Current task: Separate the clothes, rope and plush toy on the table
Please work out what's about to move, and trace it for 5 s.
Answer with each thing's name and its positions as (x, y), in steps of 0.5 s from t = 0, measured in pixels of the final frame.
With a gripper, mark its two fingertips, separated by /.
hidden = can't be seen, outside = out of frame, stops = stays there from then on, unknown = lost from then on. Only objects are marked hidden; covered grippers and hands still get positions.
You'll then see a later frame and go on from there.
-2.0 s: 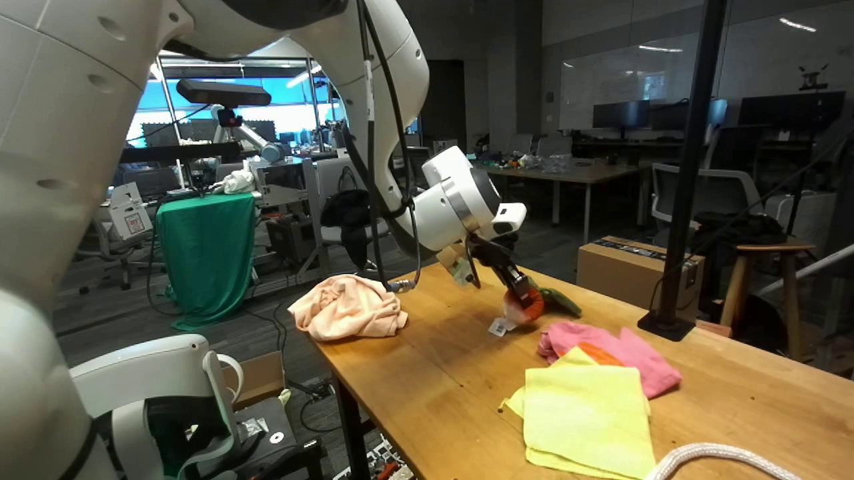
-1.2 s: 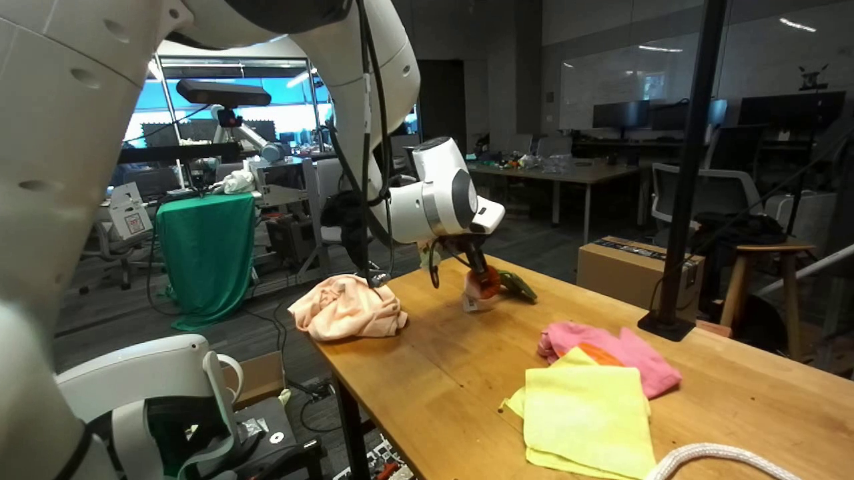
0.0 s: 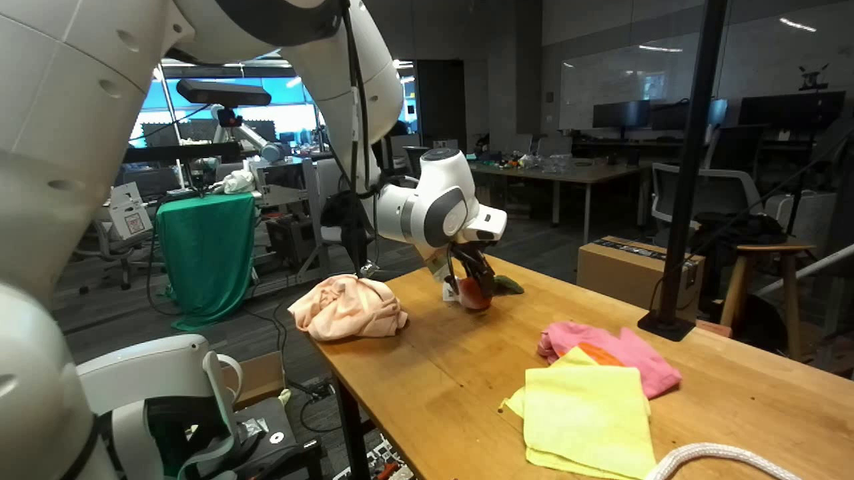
gripper: (487, 295)/(471, 276) (511, 300)/(489, 282) (509, 300)/(486, 284) (494, 270)/(471, 257) (511, 239)/(486, 230) (541, 244)/(516, 237) (546, 267)/(525, 256) (528, 275)/(512, 266) (518, 301)/(506, 286) (518, 326)/(499, 307) (528, 348)/(497, 332)

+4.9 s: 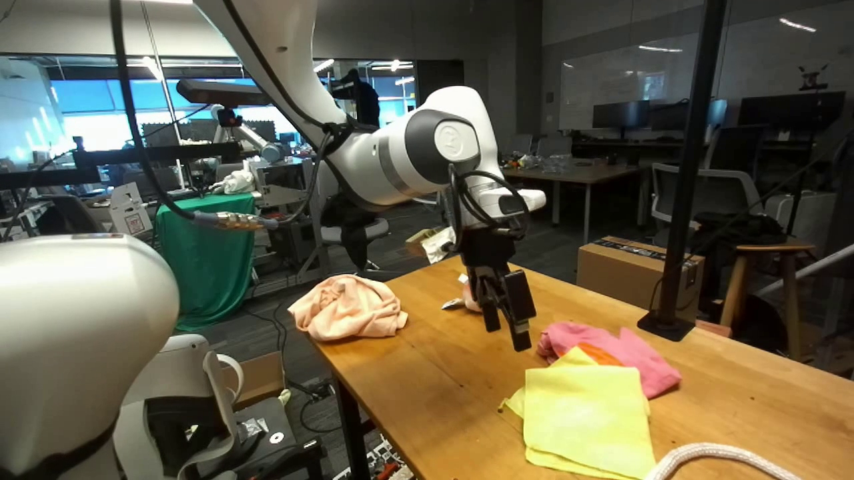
yellow cloth: (584, 415) (584, 415) (584, 415) (584, 415) (584, 415) (584, 415) (585, 415) (588, 418) (582, 416) (548, 405) (513, 394)
pink cloth with orange print: (611, 359) (611, 359) (611, 359) (611, 359) (611, 359) (611, 359) (612, 359) (615, 363) (612, 363) (595, 362) (577, 362)
gripper: (524, 345)/(495, 329) (534, 346)/(498, 331) (529, 350)/(491, 332) (523, 365)/(485, 344) (534, 353)/(500, 330) (551, 369)/(518, 345) (596, 394)/(561, 366) (605, 388)/(581, 367) (586, 380)/(582, 376) (561, 374)/(558, 371) (518, 367)/(517, 363)

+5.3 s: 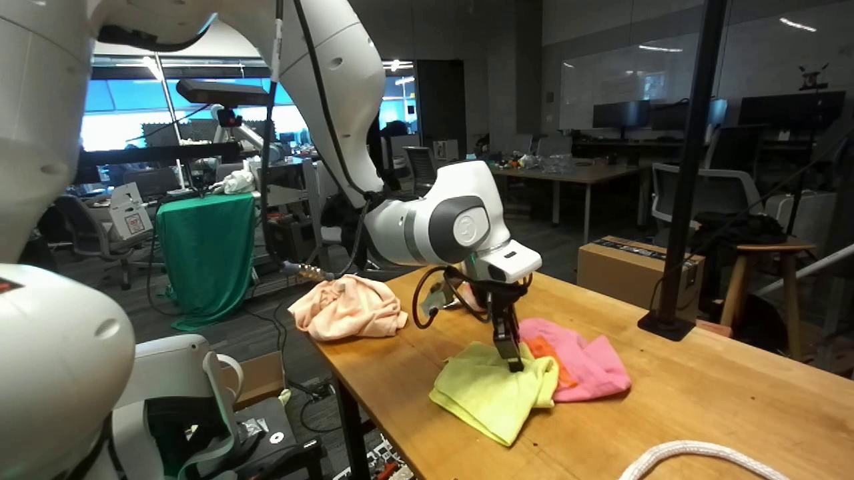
gripper: (517, 369)/(517, 359) (521, 379)/(519, 355) (521, 348)/(513, 329) (543, 318)/(526, 305) (546, 308)/(526, 291) (541, 316)/(521, 296) (547, 333)/(526, 312) (552, 348)/(530, 325) (553, 355)/(530, 331) (576, 350)/(551, 326) (582, 354)/(557, 331)

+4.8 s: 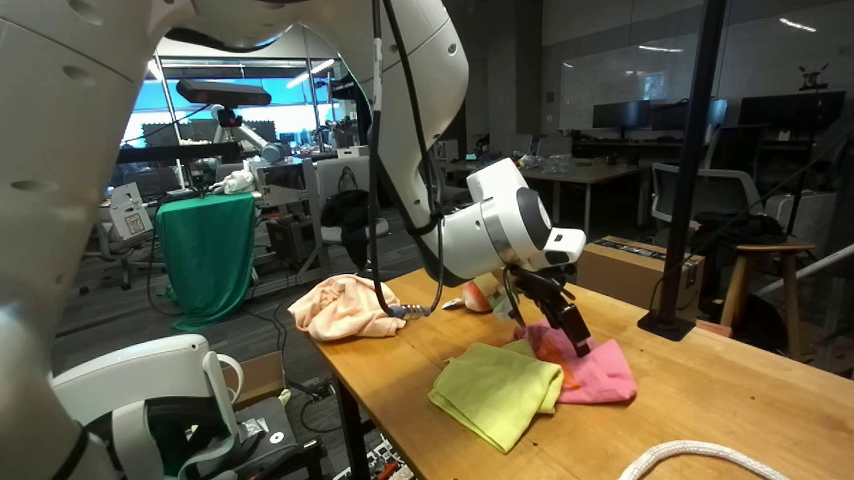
pink cloth with orange print: (575, 365) (576, 365) (585, 369) (600, 371) (618, 374) (637, 376) stops
gripper: (582, 351)/(557, 328) (581, 357)/(555, 333) (596, 364)/(570, 340) (614, 373)/(587, 348) (637, 375)/(610, 350) (663, 370)/(635, 346) (668, 365)/(643, 342) (653, 347)/(633, 326) (625, 319)/(612, 301) (567, 312)/(562, 298) (519, 324)/(520, 307)

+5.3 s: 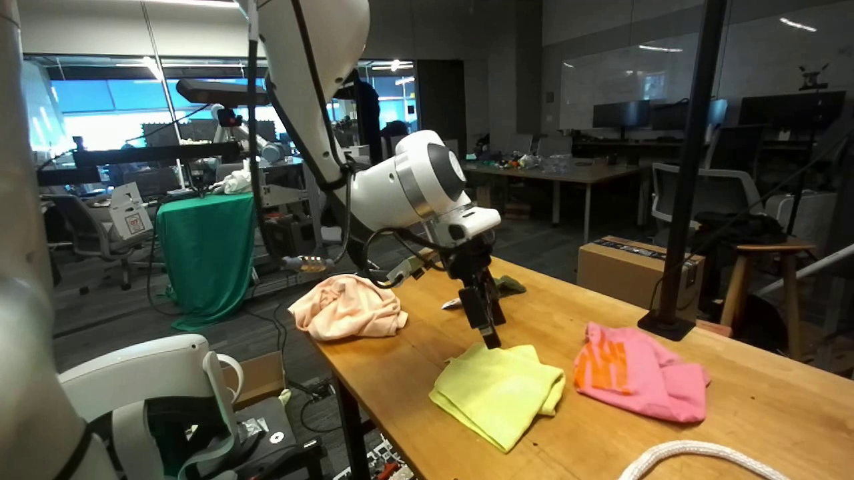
yellow cloth: (498, 392) (498, 392) (498, 392) (496, 390) (493, 387) (490, 383) (484, 381) (478, 378) stops
gripper: (496, 344)/(500, 323) (476, 373)/(482, 346) (469, 382)/(472, 352) (466, 394)/(466, 361) (463, 393)/(459, 359) (452, 382)/(445, 349) (431, 372)/(423, 340) (436, 365)/(427, 334) (471, 352)/(459, 322) (504, 362)/(489, 332) (506, 381)/(491, 349)

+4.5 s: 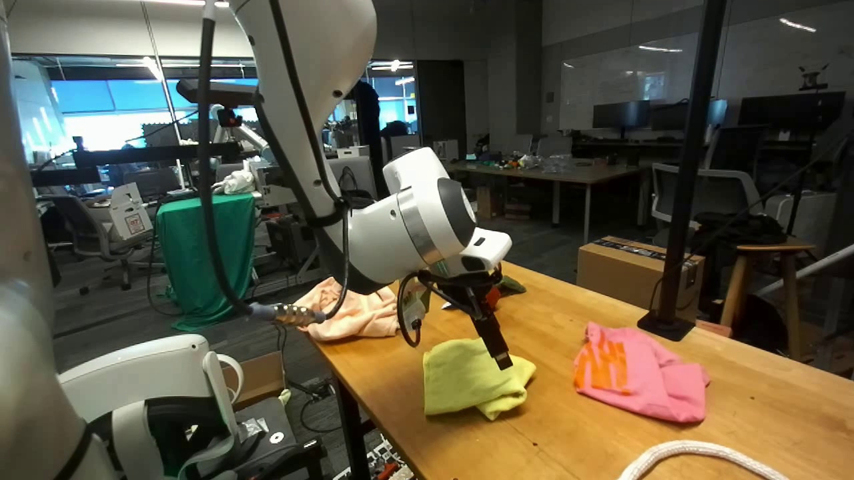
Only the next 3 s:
yellow cloth: (476, 377) (476, 377) (474, 378) (464, 376) (458, 374) stops
gripper: (505, 363)/(490, 333) (506, 382)/(491, 351) (500, 392)/(486, 360) (488, 390)/(475, 358) (475, 386)/(465, 354) (487, 351)/(477, 322) (439, 309)/(434, 288)

